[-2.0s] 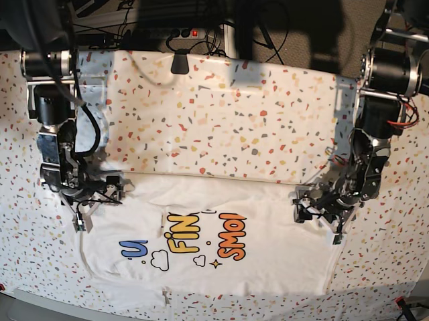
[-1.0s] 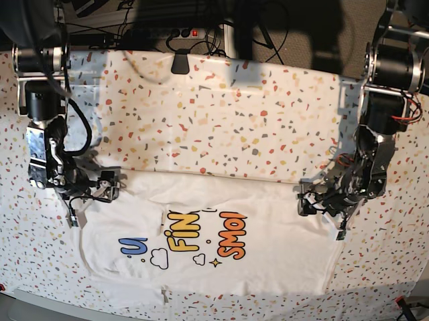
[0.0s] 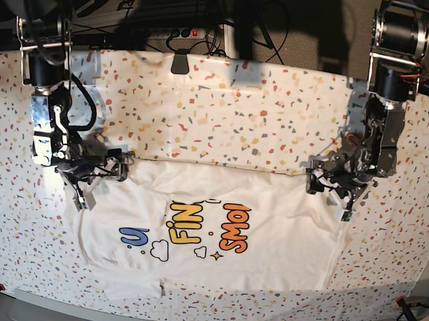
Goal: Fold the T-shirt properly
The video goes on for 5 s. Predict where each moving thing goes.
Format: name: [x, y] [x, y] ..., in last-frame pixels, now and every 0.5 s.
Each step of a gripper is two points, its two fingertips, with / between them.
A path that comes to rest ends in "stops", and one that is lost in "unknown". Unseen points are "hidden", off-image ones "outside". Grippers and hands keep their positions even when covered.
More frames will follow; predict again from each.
white printed T-shirt: [204, 225] [207, 220] [209, 211] [214, 189] [208, 167] [205, 158] [202, 155] [192, 149] stops
robot's left gripper: [332, 182]/[308, 175] [327, 167]/[304, 158] [336, 160]/[313, 150] [339, 139]/[315, 125] [350, 124]/[325, 110] [348, 112]/[322, 96] [348, 103]/[323, 88] [345, 117]/[318, 100] [352, 168]/[321, 150] [347, 221]/[311, 208] [333, 270]/[305, 265]
robot's right gripper: [132, 160]/[109, 167] [134, 154]/[111, 162] [132, 142]/[108, 150] [137, 117]/[112, 128] [125, 87]/[101, 98] [119, 79]/[94, 90] [115, 77]/[90, 87] [97, 80]/[72, 87] [97, 110]/[72, 116] [96, 161]/[70, 166] [94, 200]/[67, 203]

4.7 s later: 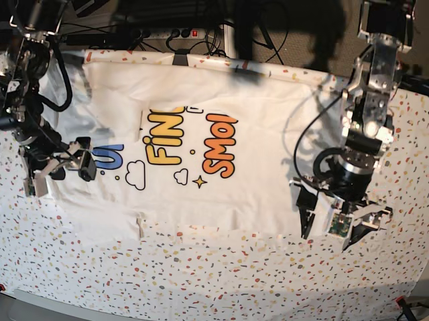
robot's left gripper: [343, 243]/[309, 232] [335, 265]/[310, 262] [321, 219]/[300, 220] [310, 220]/[288, 220] [300, 225]/[298, 225] stops
robot's right gripper: [95, 184]/[68, 187] [94, 198]/[68, 201] [98, 196]/[72, 198] [99, 194]/[73, 197] [99, 194]/[73, 197] [76, 207]/[49, 208] [85, 231]/[61, 230] [71, 207]/[48, 204] [73, 197]/[62, 196] [67, 203]/[65, 203] [82, 204]/[81, 205]

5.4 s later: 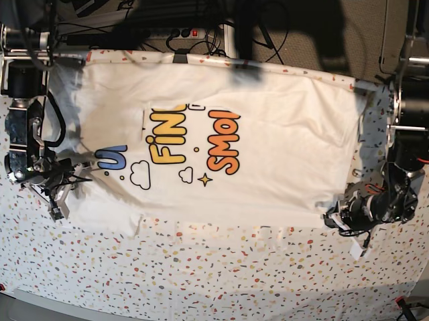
white printed T-shirt: [197, 146] [200, 144] [200, 141] [200, 133] [201, 121] [202, 109] [203, 107] stops
robot's left gripper: [327, 220]/[326, 220] [338, 220]/[338, 220] [330, 199]/[329, 199] [347, 185]/[347, 185] [341, 163]/[340, 162] [350, 151]/[349, 151] [350, 138]/[349, 138] [358, 141]/[343, 135] [345, 147]/[331, 141] stops
robot's right gripper: [81, 191]/[79, 191] [84, 186]/[82, 187] [86, 191]/[84, 192] [75, 179]/[73, 180] [69, 166]/[67, 167] [47, 154]/[46, 155] [55, 129]/[46, 134] [64, 138]/[42, 149] [63, 168]/[45, 165] [67, 162]/[56, 160] [71, 162]/[71, 162]

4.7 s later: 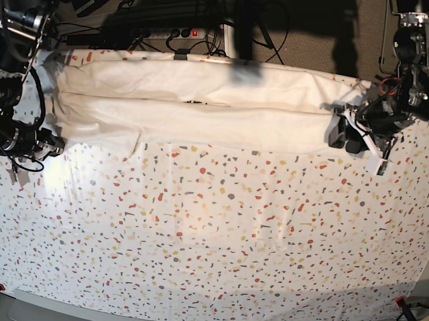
robot's left gripper: [345, 147]/[330, 141] [345, 147]/[330, 141] [345, 146]/[330, 141] [345, 146]/[330, 141] [345, 146]/[330, 141] [345, 146]/[330, 141] [354, 154]/[339, 148] [369, 145]/[354, 139] [354, 130]/[344, 129] [345, 120]/[342, 121] [344, 130]/[343, 130]
robot's right gripper: [62, 161]/[61, 160] [81, 161]/[80, 160] [89, 131]/[89, 131] [83, 98]/[82, 99] [61, 91]/[61, 92] [58, 113]/[57, 113] [67, 109]/[49, 118] [68, 167]/[50, 177] [78, 171]/[59, 184] stops

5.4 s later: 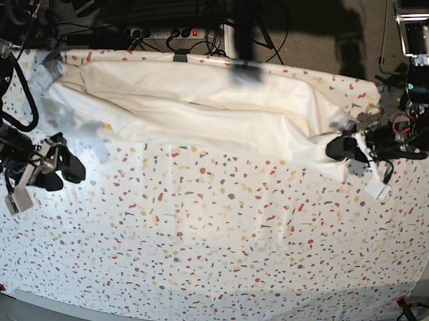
white printed T-shirt: [196, 109] [181, 107] [166, 106] [157, 105] stops
robot's left gripper: [332, 150]/[330, 149] [282, 141]/[280, 140] [236, 128]/[234, 127] [193, 113]/[190, 111] [188, 115]/[178, 111] [168, 121]/[156, 111] [189, 109]/[175, 97] [200, 84]/[190, 70] [204, 80]/[195, 67] [203, 84]/[202, 83] [164, 85]/[163, 84]
robot's right gripper: [84, 182]/[65, 194] [87, 197]/[67, 209] [90, 198]/[70, 210] stops

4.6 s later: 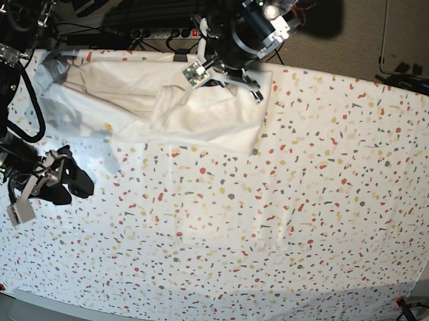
white printed T-shirt: [155, 104] [155, 104] [155, 104] [155, 104] [155, 104] [155, 104] [160, 104] [174, 106] [179, 123] [173, 139] [184, 142]
robot's left gripper: [200, 82]/[200, 81] [164, 85]/[164, 84] [182, 101]/[168, 85] [245, 185]/[226, 173] [240, 190]/[221, 178] [237, 188]/[218, 176] [241, 175]/[222, 164] [241, 175]/[222, 164] [268, 139]/[251, 128] [257, 107]/[243, 96] [251, 130]/[237, 119]
robot's right gripper: [91, 199]/[71, 210] [91, 199]/[71, 210] [91, 199]/[71, 210] [51, 172]/[29, 179] [18, 129]/[1, 127] [36, 103]/[26, 97] [44, 110]/[39, 106] [81, 101]/[80, 101] [80, 160]/[80, 159] [78, 172]/[77, 171] [96, 192]/[95, 191]

